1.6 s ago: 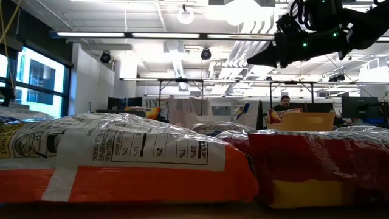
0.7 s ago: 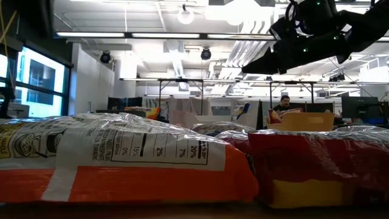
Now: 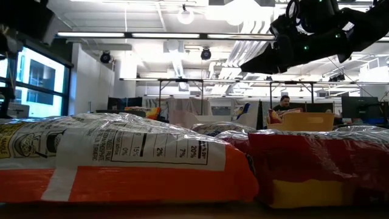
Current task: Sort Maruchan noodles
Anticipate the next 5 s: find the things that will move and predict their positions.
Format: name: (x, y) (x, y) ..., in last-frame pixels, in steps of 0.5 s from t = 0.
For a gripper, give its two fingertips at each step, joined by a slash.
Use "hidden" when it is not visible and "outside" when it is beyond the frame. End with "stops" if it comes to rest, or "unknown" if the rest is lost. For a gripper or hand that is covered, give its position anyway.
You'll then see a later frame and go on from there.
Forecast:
blue and yellow Maruchan noodle packet: (27, 18) (44, 30) (61, 43) (77, 55) (137, 53) (179, 58) (192, 48) (196, 38) (195, 34) (196, 34) (198, 36)
robot's left gripper: outside outside outside (78, 30)/(78, 30) (130, 28)/(130, 28) (173, 36)/(173, 36) (184, 27)/(184, 27) (189, 16)/(189, 16) (190, 15)/(190, 15) (191, 12)/(191, 12) (187, 17)/(189, 14)
robot's right gripper: (241, 68)/(241, 69) (240, 66)/(241, 68) (240, 65)/(241, 67) (238, 57)/(238, 59) (224, 62)/(226, 63) (217, 59)/(222, 59) (213, 49)/(222, 48) (200, 45)/(213, 41) (195, 36)/(207, 33) (198, 36)/(203, 35) (199, 37)/(203, 36)

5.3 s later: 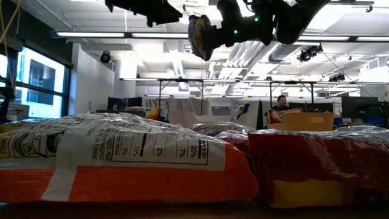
blue and yellow Maruchan noodle packet: (200, 38) (213, 56) (228, 75) (228, 93) (226, 108) (222, 112) (218, 115) (216, 118) (215, 119) (215, 121) (211, 123)
robot's left gripper: (179, 20)/(182, 16) (179, 41)/(181, 39) (179, 54)/(181, 53) (180, 53)/(182, 52) (180, 54)/(182, 53) (179, 56)/(181, 54) (179, 56)/(181, 55) (179, 58)/(181, 57) (178, 60)/(180, 60) stops
robot's right gripper: (203, 39)/(207, 38) (216, 54)/(219, 55) (229, 70)/(233, 73) (230, 92)/(234, 95) (227, 102)/(232, 105) (228, 104)/(236, 107) (226, 93)/(235, 96) (213, 87)/(214, 88) (206, 106)/(209, 102) (206, 117)/(208, 112) (208, 106)/(208, 105)

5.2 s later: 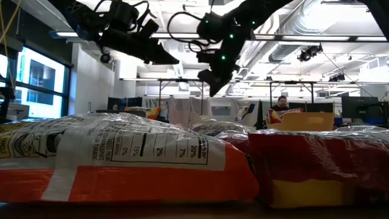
blue and yellow Maruchan noodle packet: (210, 125) (210, 125) (209, 125) (208, 125) (201, 117) (201, 121) stops
robot's left gripper: (177, 62)/(179, 62) (172, 67)/(175, 66) (170, 69)/(172, 68) (169, 71)/(171, 70) (169, 72)/(171, 71) (169, 72)/(171, 72) (171, 68)/(172, 67) stops
robot's right gripper: (212, 96)/(212, 96) (211, 92)/(212, 92) (199, 108)/(203, 109) (200, 122)/(202, 122) (199, 113)/(199, 113) (206, 96)/(206, 96) (199, 103)/(205, 104) (199, 114)/(201, 114) (197, 102)/(197, 102) (198, 111)/(202, 112) (199, 119)/(201, 119)

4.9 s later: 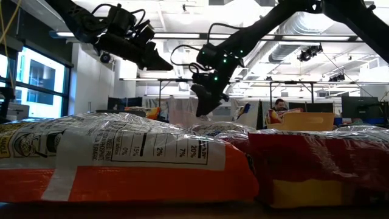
blue and yellow Maruchan noodle packet: (202, 124) (201, 117) (201, 124) (201, 124) (201, 124) hidden hidden hidden (199, 112) (211, 122) hidden
robot's right gripper: (197, 116)/(201, 116) (198, 110)/(198, 110) (202, 109)/(203, 109) (196, 114)/(202, 115) (197, 118)/(198, 118) (199, 94)/(199, 94) (196, 112)/(202, 112) (197, 119)/(199, 120) (197, 102)/(197, 102) (221, 98)/(221, 98) (215, 102)/(216, 103)

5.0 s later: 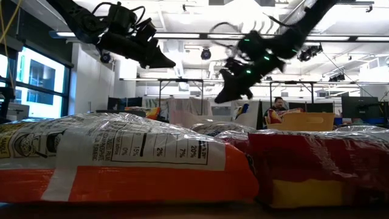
robot's right gripper: (215, 102)/(216, 103) (202, 121)/(206, 120) (197, 119)/(201, 119) (204, 128)/(205, 128) (203, 111)/(203, 111) (205, 83)/(205, 83) (199, 122)/(202, 121) (201, 123)/(204, 123) (203, 125)/(203, 125) (204, 103)/(204, 103) (213, 108)/(215, 109)

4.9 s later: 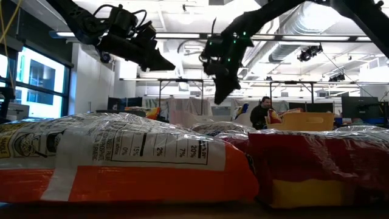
blue and yellow Maruchan noodle packet: hidden hidden hidden hidden (208, 105) (214, 111) (212, 122) stops
robot's left gripper: (175, 68)/(175, 67) (176, 69)/(177, 68) (176, 69)/(176, 69) (175, 71)/(176, 70) (175, 71)/(176, 71) (172, 73)/(173, 73) (174, 91)/(173, 92) (187, 109)/(185, 115) (198, 129)/(202, 132) (198, 135)/(201, 136) (207, 104)/(207, 104)
robot's right gripper: (216, 104)/(217, 105) (206, 119)/(211, 121) (207, 128)/(208, 128) (205, 115)/(205, 115) (206, 84)/(206, 84) (218, 104)/(218, 104) (215, 112)/(217, 113) (233, 95)/(235, 97) (246, 94)/(247, 96) (246, 95)/(247, 95) (240, 87)/(241, 88)

